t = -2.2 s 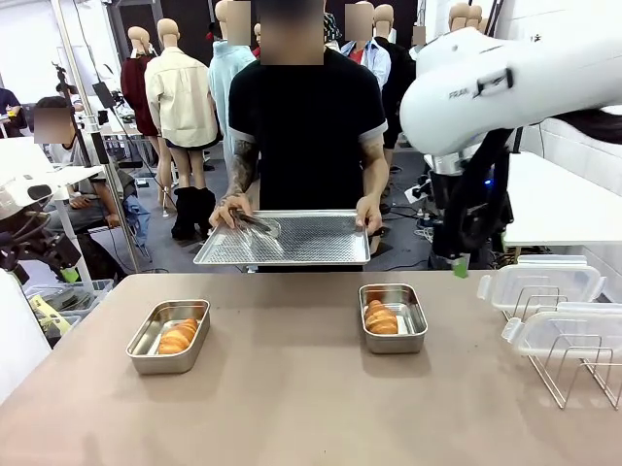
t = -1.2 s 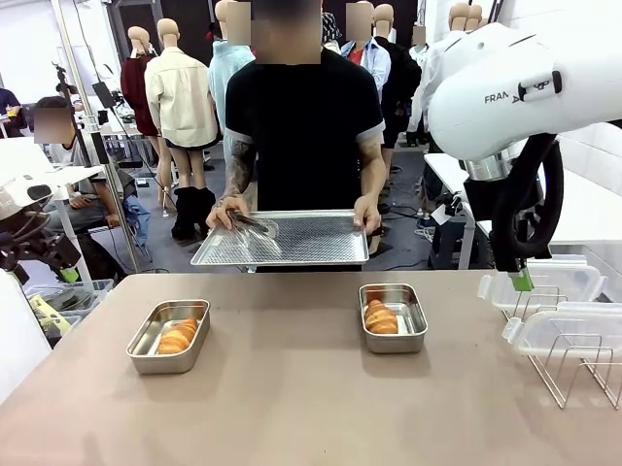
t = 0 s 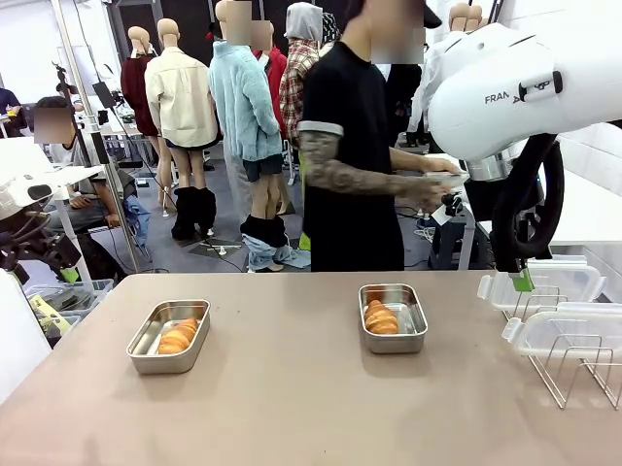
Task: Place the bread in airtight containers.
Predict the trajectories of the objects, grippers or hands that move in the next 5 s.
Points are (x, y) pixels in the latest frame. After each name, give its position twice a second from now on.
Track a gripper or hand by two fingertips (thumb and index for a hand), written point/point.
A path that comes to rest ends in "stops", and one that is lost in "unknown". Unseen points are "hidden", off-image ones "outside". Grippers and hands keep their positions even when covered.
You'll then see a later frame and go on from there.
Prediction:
perforated metal tray: (455, 182) (493, 193) (531, 204) (538, 207) stops
metal tongs: (445, 179) hidden hidden hidden (542, 211) stops
hand on the left: (445, 181)/(448, 192) outside outside outside (360, 262)/(352, 271) (315, 265)/(308, 274) (258, 269)/(253, 278) (267, 268)/(262, 278) (277, 267)/(272, 278) stops
hand on the right: (449, 169)/(460, 174) outside outside outside (442, 203)/(449, 212) (410, 228)/(415, 237) (368, 262)/(372, 272) (376, 264)/(381, 274) (384, 266)/(390, 275) stops
robot's right gripper: (543, 260)/(523, 289) (543, 260)/(523, 289) (543, 260)/(523, 289) (543, 260)/(523, 289) (543, 260)/(523, 289) (543, 260)/(523, 289) (543, 260)/(523, 289) (543, 260)/(523, 289) (550, 259)/(540, 288) (590, 265)/(609, 295) (588, 289)/(613, 321)

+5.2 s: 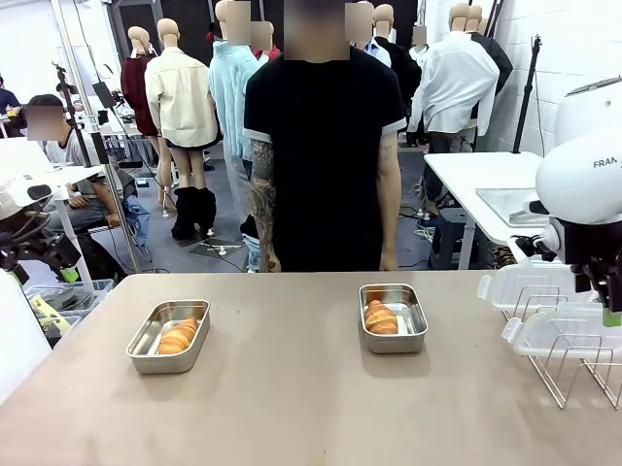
clear plastic lid: (575, 332) (575, 331) (574, 329) (573, 327) (572, 328) (559, 303) (530, 241) (500, 178) (464, 154) (424, 155) (425, 157)
hand on the left: (278, 268)/(272, 279) (278, 268)/(273, 279) (279, 268)/(273, 279) (279, 268)/(273, 279) (278, 268)/(273, 279) (278, 268)/(272, 279) (277, 268)/(272, 279) (277, 268)/(271, 279) (305, 237)/(302, 252) (352, 184)/(355, 207) (385, 169)/(391, 181)
hand on the right: (382, 269)/(389, 278) (382, 269)/(389, 278) (383, 269)/(390, 278) (383, 269)/(390, 278) (382, 269)/(389, 278) (382, 269)/(389, 278) (381, 269)/(388, 278) (381, 269)/(388, 278) (391, 240)/(402, 254) (407, 192)/(425, 215) (421, 178)/(445, 190)
robot's right gripper: (584, 295)/(611, 326) (574, 299)/(597, 330) (571, 311)/(586, 331) (575, 320)/(578, 324) (574, 321)/(576, 324) (574, 318)/(576, 321) (572, 254)/(573, 257) (516, 165)/(516, 168) (451, 139)/(451, 141) (422, 148)/(422, 150) (422, 150)/(422, 152)

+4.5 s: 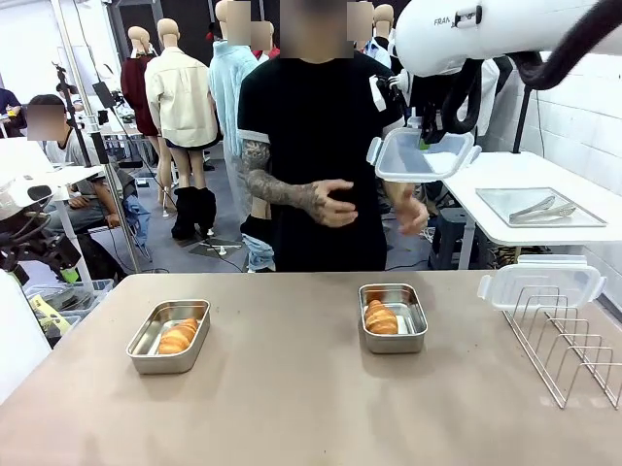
clear plastic lid: (424, 155) (425, 157) (423, 155) (423, 159) (415, 166) (387, 175) (361, 195) (362, 233) (381, 276) (385, 283) (377, 267)
hand on the left: (352, 184)/(355, 207) (385, 169)/(391, 181) (394, 169)/(400, 175) (392, 171)/(399, 177) (383, 173)/(392, 181) (351, 167)/(360, 176) (324, 183)/(332, 200) (334, 225)/(328, 239) (357, 268)/(340, 275) (360, 275)/(343, 282) (353, 262)/(336, 269)
hand on the right: (407, 192)/(425, 215) (421, 178)/(445, 190) (428, 170)/(446, 183) (427, 173)/(445, 184) (420, 181)/(438, 194) (412, 165)/(406, 189) (391, 180)/(389, 199) (383, 228)/(400, 236) (401, 270)/(423, 274) (405, 276)/(428, 279) (396, 261)/(419, 263)
robot's right gripper: (422, 148)/(422, 150) (422, 150)/(422, 152) (420, 149)/(421, 151) (423, 144)/(427, 154) (467, 132)/(481, 155) (521, 163)/(544, 185) (538, 185)/(560, 206) stops

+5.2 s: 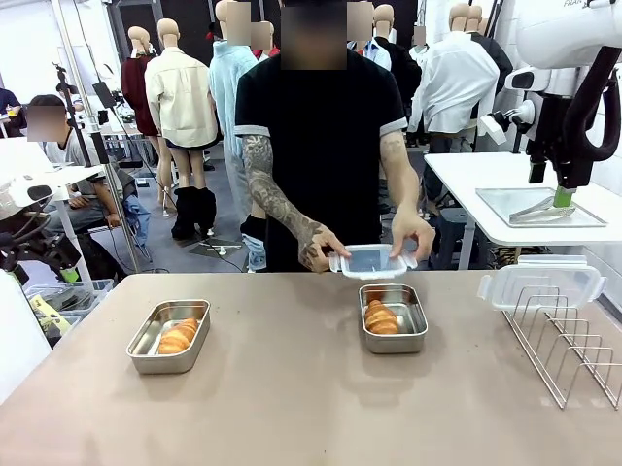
clear plastic lid: (373, 261) (393, 303) (393, 307) stops
hand on the left: (350, 256)/(333, 264) (369, 293)/(350, 298) (368, 297)/(349, 306) (368, 300)/(348, 311) (381, 300)/(373, 319) (398, 306)/(395, 332) (390, 299)/(378, 326) (339, 260)/(316, 285) (262, 233)/(254, 249) (260, 263)/(255, 274) (256, 266)/(250, 277)
hand on the right: (393, 255)/(416, 257) (413, 296)/(438, 300) (415, 299)/(437, 308) (413, 302)/(438, 309) (393, 283)/(414, 295) (386, 274)/(399, 288) (395, 274)/(405, 283) (400, 266)/(421, 264) (400, 257)/(419, 257) (374, 265)/(383, 272) (376, 267)/(384, 277)

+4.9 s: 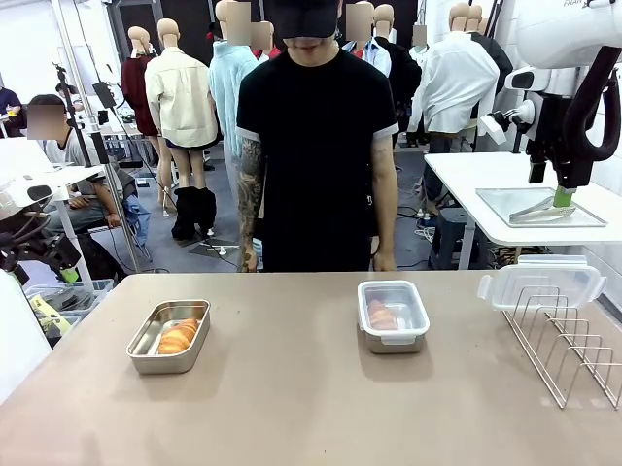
clear plastic lid: (543, 286) (543, 286) (543, 286) (543, 286) (543, 286) (543, 286) (542, 284) (540, 281) (541, 264) (543, 237) (500, 193)
hand on the left: (254, 266)/(248, 277) (265, 266)/(259, 277) (276, 267)/(270, 277) (280, 267)/(274, 278) (280, 267)/(274, 278) (279, 267)/(274, 278) (278, 267)/(273, 278) (277, 267)/(272, 278) (277, 267)/(271, 278) (277, 267)/(271, 278) (299, 249)/(297, 261)
hand on the right: (375, 267)/(383, 277) (380, 267)/(387, 277) (384, 268)/(391, 277) (386, 268)/(393, 277) (386, 268)/(393, 277) (386, 268)/(393, 277) (385, 268)/(392, 277) (384, 268)/(391, 277) (384, 268)/(391, 277) (384, 268)/(391, 277) (409, 249)/(418, 261)
robot's right gripper: (536, 185)/(558, 206) (539, 194)/(561, 216) (547, 220)/(564, 245) (538, 229)/(553, 255) (537, 239)/(555, 262) (532, 258)/(550, 280) (534, 259)/(550, 275) (538, 266)/(544, 272) (539, 260)/(542, 264) (541, 229)/(544, 233) (520, 155)/(524, 159)

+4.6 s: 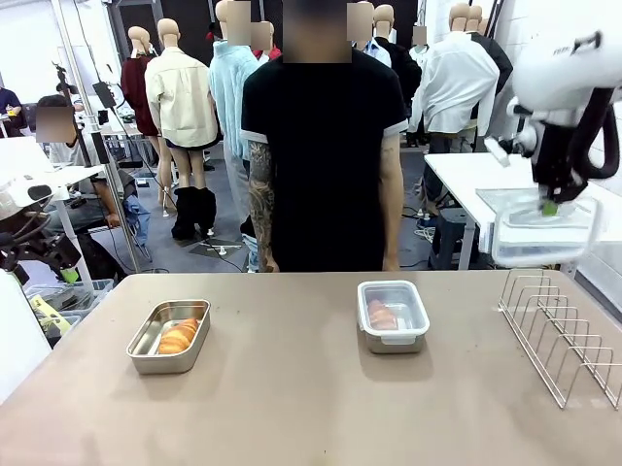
clear plastic lid: (543, 232) (490, 183) (452, 153) (436, 150) (430, 157) (424, 163) (403, 172) (355, 196) (312, 202) (292, 207) (278, 213)
hand on the left: (277, 267)/(271, 278) (305, 245)/(304, 257) (344, 214)/(349, 223) (398, 170)/(413, 170) (393, 172)/(406, 174) (387, 174)/(398, 178) (363, 169)/(371, 173) (328, 177)/(323, 185) (285, 191)/(293, 205) (264, 198)/(277, 213) (249, 203)/(264, 217)
hand on the right: (384, 268)/(391, 277) (415, 245)/(425, 257) (438, 211)/(453, 222) (449, 159)/(470, 165) (448, 165)/(466, 175) (447, 171)/(461, 184) (426, 170)/(428, 186) (374, 180)/(383, 195) (340, 194)/(334, 207) (320, 200)/(313, 215) (302, 204)/(300, 222)
robot's right gripper: (543, 214)/(547, 218) (503, 147)/(507, 152) (441, 138)/(444, 142) (435, 134)/(438, 138) (434, 133)/(438, 137) (446, 122)/(459, 133) (498, 139)/(530, 159) (533, 198)/(566, 216) (536, 209)/(559, 226) stops

